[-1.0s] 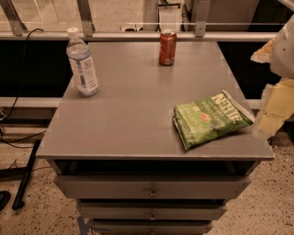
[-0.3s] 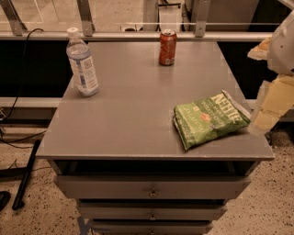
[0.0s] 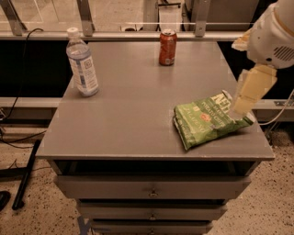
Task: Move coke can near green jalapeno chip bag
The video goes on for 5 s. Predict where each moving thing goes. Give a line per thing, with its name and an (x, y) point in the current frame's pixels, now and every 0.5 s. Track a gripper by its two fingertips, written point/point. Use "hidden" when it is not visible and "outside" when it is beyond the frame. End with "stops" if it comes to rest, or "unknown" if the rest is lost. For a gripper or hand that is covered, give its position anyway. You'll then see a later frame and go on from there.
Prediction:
red coke can: (168, 48) (168, 48) (168, 48) (168, 48) (168, 48) (168, 48) (168, 48) (168, 48) (168, 48) (167, 46) (166, 42)
robot gripper with yellow fingers: (235, 116)/(233, 46) (213, 94)/(220, 34) (204, 82)/(216, 27) (195, 78)/(212, 30) (185, 73)/(206, 33) (174, 67)/(197, 33) (167, 61)/(191, 33) (164, 56)/(183, 33) (161, 50)/(176, 33) (160, 45)/(166, 34) (159, 39)/(165, 30)

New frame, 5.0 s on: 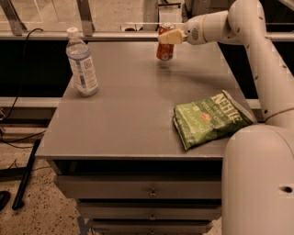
red coke can: (166, 42) (173, 42) (177, 47) (178, 56) (182, 68) (187, 74) (192, 80) (195, 80) stops
robot gripper with yellow fingers: (159, 39)/(165, 30) (167, 40)/(172, 30) (171, 46)/(176, 34) (171, 56)/(177, 43) (175, 68)/(181, 55) (180, 75)/(186, 61) (185, 82)/(191, 67) (190, 89)/(203, 64) (193, 96)/(217, 59) (218, 88)/(245, 49) (244, 73)/(280, 26)

